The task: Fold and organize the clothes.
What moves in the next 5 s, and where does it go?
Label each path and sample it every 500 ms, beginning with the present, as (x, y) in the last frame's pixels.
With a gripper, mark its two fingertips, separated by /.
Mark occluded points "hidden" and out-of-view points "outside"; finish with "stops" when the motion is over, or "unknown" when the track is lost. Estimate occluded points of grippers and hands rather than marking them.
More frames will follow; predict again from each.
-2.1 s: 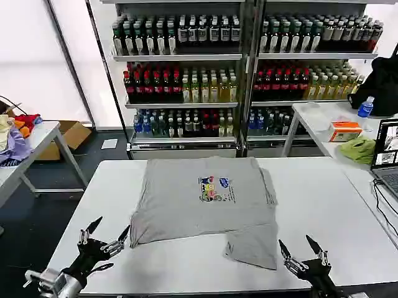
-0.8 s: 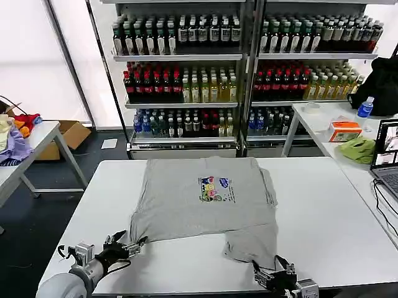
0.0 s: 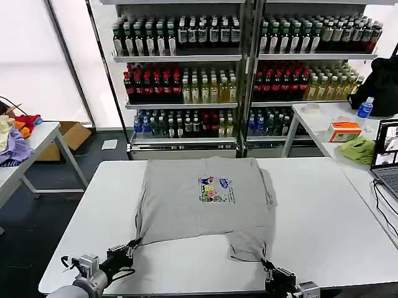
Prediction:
gray printed shirt: (208, 202) (206, 207) (203, 214) (203, 211) (203, 201) (202, 197) (202, 196) (202, 197) (202, 197) (202, 198) (201, 209)
robot's left gripper: (141, 246)/(141, 246) (138, 251)/(138, 251) (129, 261)/(129, 261) (135, 234)/(135, 234) (141, 206)/(141, 206) (131, 198)/(149, 199) (122, 199)/(141, 201) (136, 216)/(137, 216) (140, 220)/(140, 220) (140, 222)/(140, 222) (132, 235)/(132, 235)
robot's right gripper: (262, 257)/(262, 257) (264, 270)/(264, 270) (263, 271)/(263, 271) (265, 229)/(265, 229) (262, 199)/(262, 199) (242, 188)/(262, 182) (254, 201)/(275, 197) (272, 217)/(272, 217) (266, 220)/(266, 220) (261, 223)/(261, 223) (265, 241)/(265, 241)

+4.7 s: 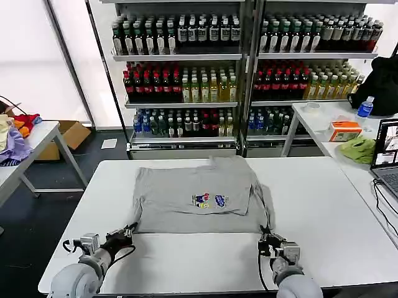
gray printed shirt: (201, 199) (200, 216) (198, 228) stops
robot's left gripper: (137, 225)/(137, 225) (120, 244)/(135, 245) (101, 261)/(124, 262) (96, 227)/(118, 230) (118, 197)/(136, 201) (128, 184)/(143, 187) (128, 187)/(139, 190) (134, 196)/(134, 196) (136, 193)/(137, 193) (133, 186)/(134, 186) (125, 189)/(126, 189)
robot's right gripper: (261, 228)/(261, 228) (254, 254)/(277, 251) (264, 252)/(289, 248) (268, 197)/(288, 191) (248, 169)/(264, 163) (235, 173)/(249, 168) (226, 173)/(240, 168) (231, 172)/(231, 172) (232, 170)/(232, 170) (234, 157)/(234, 157) (244, 168)/(244, 168)

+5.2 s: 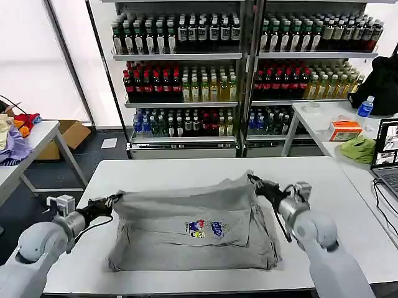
gray printed shirt: (195, 228) (197, 233) (198, 238) (199, 243) (199, 243) (188, 242) (160, 239) (133, 236) (147, 237) (157, 239) (157, 240)
robot's left gripper: (122, 195)/(123, 195) (115, 224)/(133, 231) (105, 226)/(126, 233) (105, 233)/(127, 232) (118, 242)/(119, 242) (126, 246)/(126, 246) (99, 233)/(99, 233) (51, 210)/(51, 210) (128, 209)/(129, 209) (160, 224)/(179, 226) (161, 215)/(179, 215)
robot's right gripper: (251, 178)/(251, 178) (248, 221)/(268, 219) (266, 219)/(287, 216) (289, 220)/(313, 216) (290, 225)/(314, 221) (289, 226)/(312, 222) (289, 225)/(313, 220) (290, 224)/(314, 220) (291, 232)/(315, 228) (290, 236)/(314, 232) (285, 237)/(309, 234)

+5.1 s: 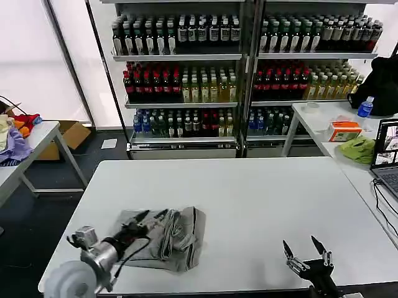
gray printed shirt: (157, 240) (157, 240) (157, 240) (163, 239) (144, 237) (73, 222) (111, 222) (143, 223) (155, 224) stops
robot's left gripper: (151, 211)/(169, 210) (104, 216)/(124, 214) (121, 229)/(122, 229) (134, 232)/(134, 231) (114, 225)/(114, 225) (41, 203)/(42, 202) (106, 200)/(106, 200) (165, 209)/(184, 207) (166, 196)/(184, 192) (122, 177)/(140, 171) (106, 178)/(123, 170)
robot's right gripper: (284, 238)/(308, 234) (280, 239)/(304, 235) (282, 237)/(306, 233) (283, 238)/(307, 234) (282, 237)/(306, 233) (278, 236)/(301, 232) (274, 243)/(298, 239) (273, 244)/(297, 241) (239, 224)/(260, 222) (195, 210)/(199, 210) (184, 214)/(184, 214)

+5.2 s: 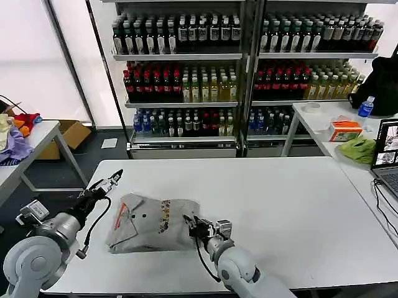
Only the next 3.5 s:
gray printed shirt: (154, 225) (192, 222) (215, 220) (220, 220) stops
robot's left gripper: (105, 178)/(121, 169) (108, 181)/(123, 171) (124, 186)/(139, 176) (126, 190)/(141, 181) (123, 195)/(138, 185) (119, 195)/(135, 187) (108, 201)/(128, 197) (94, 206)/(116, 206)
robot's right gripper: (186, 216)/(186, 216) (217, 216)/(217, 216) (244, 210)/(263, 204) (240, 201)/(260, 194) (233, 213)/(253, 209) (277, 185)/(300, 184) (313, 199)/(338, 199) (313, 214)/(339, 213)

